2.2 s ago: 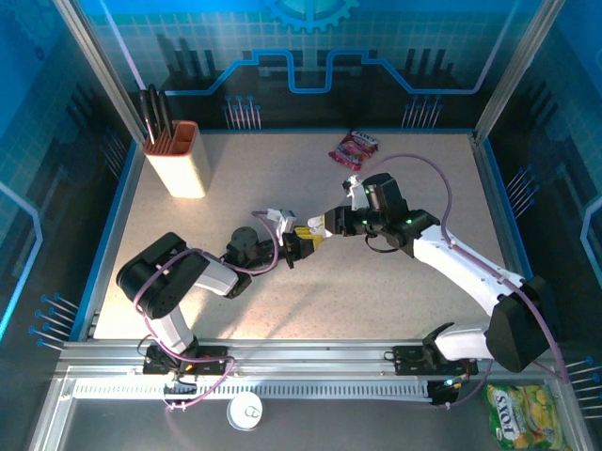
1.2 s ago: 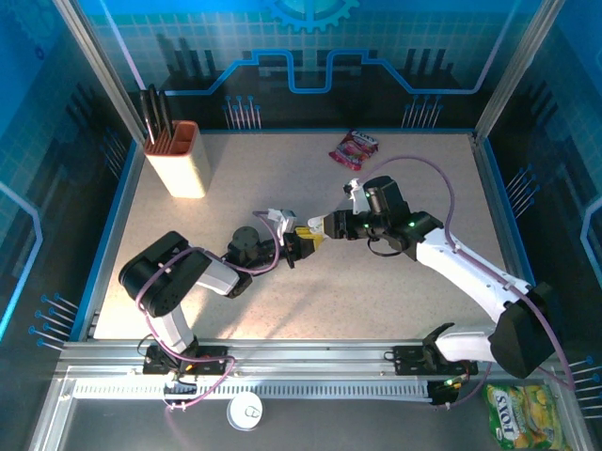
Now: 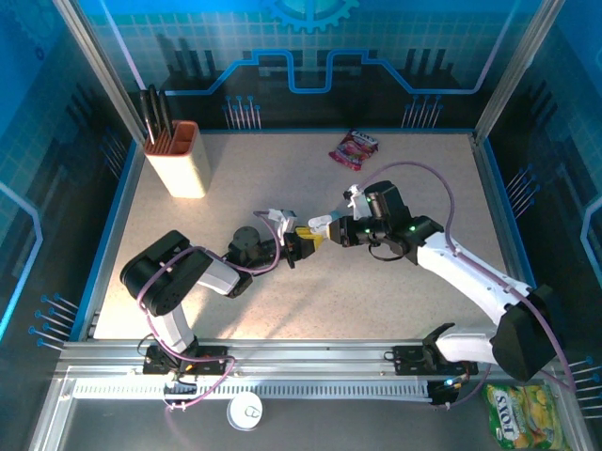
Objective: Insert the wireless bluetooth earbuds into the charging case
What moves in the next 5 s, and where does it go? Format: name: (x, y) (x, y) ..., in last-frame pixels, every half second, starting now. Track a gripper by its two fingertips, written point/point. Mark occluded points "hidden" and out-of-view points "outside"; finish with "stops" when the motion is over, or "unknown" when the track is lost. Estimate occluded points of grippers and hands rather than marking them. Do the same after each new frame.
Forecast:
white earbud charging case: (320, 226) (320, 226) (320, 226) (320, 226) (319, 230) (319, 235) (319, 239) (319, 243) (319, 247) (318, 251) (323, 253)
robot's left gripper: (319, 234)/(321, 237) (319, 234)/(321, 237) (319, 234)/(321, 237) (319, 234)/(321, 237) (318, 235)/(320, 239) (315, 241)/(317, 245) (314, 239)/(317, 244) (313, 237)/(315, 241) (314, 251)/(316, 256) (314, 257)/(315, 263) (311, 246)/(316, 269)
robot's right gripper: (329, 231)/(333, 231) (325, 231)/(331, 231) (331, 222)/(335, 221) (324, 228)/(327, 228) (323, 223)/(332, 221) (321, 211)/(328, 210) (314, 224)/(320, 222) (321, 232)/(328, 228) (328, 258)/(335, 234) (320, 266)/(321, 252) (324, 255)/(325, 248)

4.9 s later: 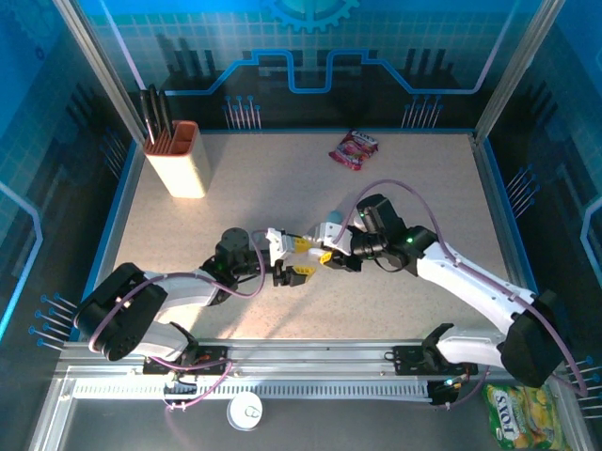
white earbud charging case: (318, 255) (357, 241) (372, 248) (374, 248) hidden hidden hidden (374, 248) stops
mint green earbud charging case: (258, 238) (258, 238) hidden hidden hidden hidden hidden (288, 246) (311, 249) (316, 248) (320, 242)
robot's left gripper: (312, 249)/(316, 269) (296, 233)/(310, 262) (278, 229)/(300, 253) (250, 218)/(279, 232) (240, 232)/(266, 247) (241, 240)/(258, 251) (244, 242)/(255, 248) (286, 241)/(292, 250) (311, 248)/(315, 260) (313, 243)/(317, 256) (309, 237)/(318, 260)
robot's right gripper: (321, 258)/(322, 251) (358, 231)/(363, 231) (372, 244)/(377, 250) (373, 237)/(393, 245) (338, 241)/(362, 235) (341, 243)/(365, 237) (342, 244)/(365, 238) (331, 238)/(348, 238) (318, 246)/(331, 248) (316, 247)/(323, 248) (322, 240)/(326, 242)

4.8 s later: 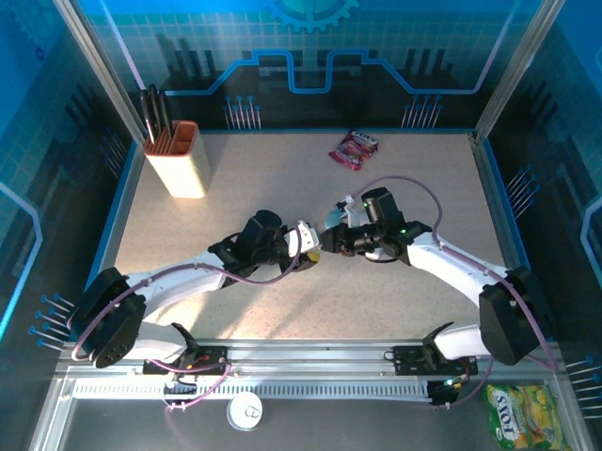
mint green earbud charging case: (317, 247) (325, 234) (327, 225) (325, 223) (325, 220) (325, 221) (325, 221) (325, 222) (322, 226) (312, 233) (308, 235)
robot's left gripper: (313, 241)/(318, 256) (297, 229)/(313, 255) (309, 220)/(320, 244) (315, 223)/(323, 247) (322, 215)/(329, 236) (326, 218)/(330, 233) (326, 217)/(331, 233) (328, 219)/(331, 232) (322, 223)/(324, 235) (312, 232)/(314, 245) (310, 233)/(313, 245)
robot's right gripper: (317, 245)/(321, 246) (329, 233)/(332, 235) (332, 225)/(333, 229) (331, 222)/(330, 226) (331, 219)/(329, 224) (330, 220)/(328, 225) (330, 220)/(328, 225) (330, 221)/(328, 226) (340, 214)/(342, 223) (310, 242)/(326, 219) (310, 239)/(329, 216)

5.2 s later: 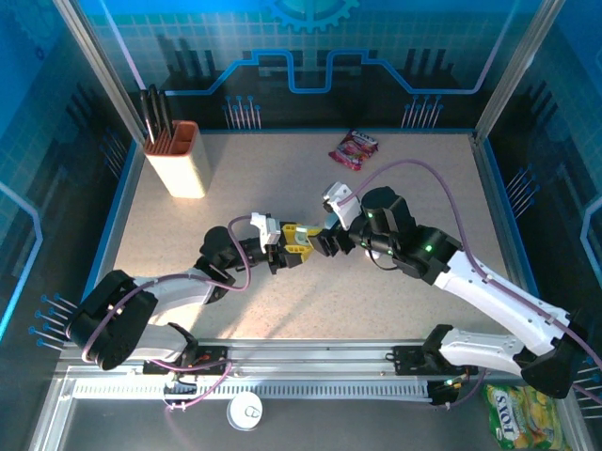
mint green earbud charging case: (308, 236) (306, 234) (292, 227) (281, 224) (281, 225) (281, 225) (283, 226) (275, 219) (254, 204) (230, 193) (225, 191)
robot's left gripper: (310, 234)/(313, 246) (310, 236)/(312, 249) (290, 227)/(294, 238) (283, 224)/(287, 236) (282, 225)/(287, 237) (283, 226)/(287, 238) (284, 227)/(288, 238) (284, 226)/(288, 237) (246, 201)/(254, 208) (227, 194)/(235, 200) (227, 195)/(235, 201)
robot's right gripper: (311, 231)/(331, 208) (310, 227)/(331, 204) (348, 208)/(367, 204) (324, 236)/(339, 239) (299, 228)/(314, 229) (302, 233)/(317, 233) (305, 241)/(320, 241) (302, 248)/(317, 247) (302, 249)/(317, 239) (307, 250)/(314, 240) (309, 248)/(315, 240)

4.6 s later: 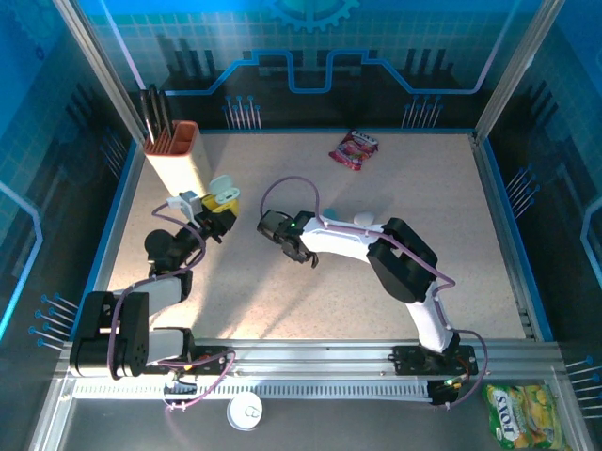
mint green earbud charging case: (225, 191) (225, 191) (226, 192) (236, 197) (246, 201) (264, 208) (287, 216) (300, 224) stops
robot's left gripper: (227, 194)/(235, 200) (227, 195)/(235, 201) (228, 196)/(236, 202) (229, 196)/(237, 203) (234, 199)/(241, 205) (268, 211)/(273, 219) (288, 217)/(293, 226) (302, 227)/(306, 237) stops
robot's right gripper: (308, 248)/(314, 239) (310, 248)/(315, 240) (314, 248)/(318, 242) (313, 246)/(316, 241) (317, 245)/(321, 242) (332, 247)/(337, 246) (332, 242)/(337, 242) (316, 236)/(321, 235) (309, 228)/(313, 226) stops

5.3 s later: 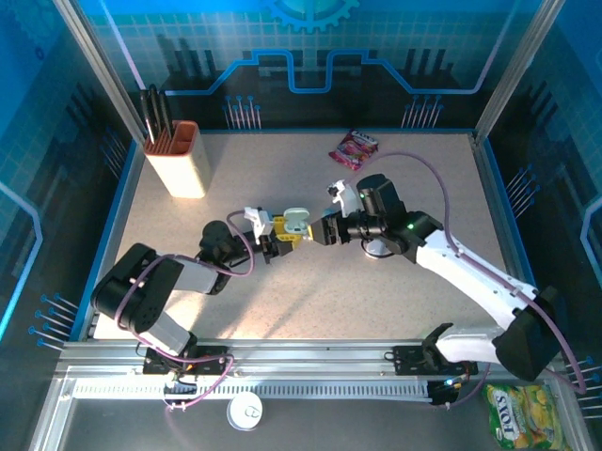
mint green earbud charging case: (296, 222) (275, 215) (267, 213) (267, 214) (267, 214) (256, 206) (227, 196) (214, 193) (215, 193) (222, 198) (248, 204)
mint green earbud: (302, 226) (281, 219) (273, 217) (274, 217) (274, 218) (263, 210) (235, 198) (223, 194) (224, 194) (230, 199) (255, 207)
mint green earbud: (308, 238) hidden hidden hidden hidden (296, 244) hidden hidden hidden hidden hidden
robot's left gripper: (297, 224)/(300, 234) (268, 213)/(273, 223) (268, 214)/(273, 224) (268, 215)/(274, 225) (268, 215)/(274, 225) (265, 212)/(271, 221) (217, 196)/(227, 200) (216, 197)/(226, 200) (217, 198)/(226, 201) (220, 200)/(229, 203) (251, 208)/(260, 214)
robot's right gripper: (310, 230)/(322, 225) (308, 230)/(321, 228) (296, 232)/(312, 229) (294, 238)/(310, 235) (291, 244)/(307, 241) (290, 235)/(305, 231) (287, 245)/(299, 236) (290, 245)/(298, 236) (292, 245)/(297, 240) (294, 245)/(298, 241) (297, 237)/(303, 234)

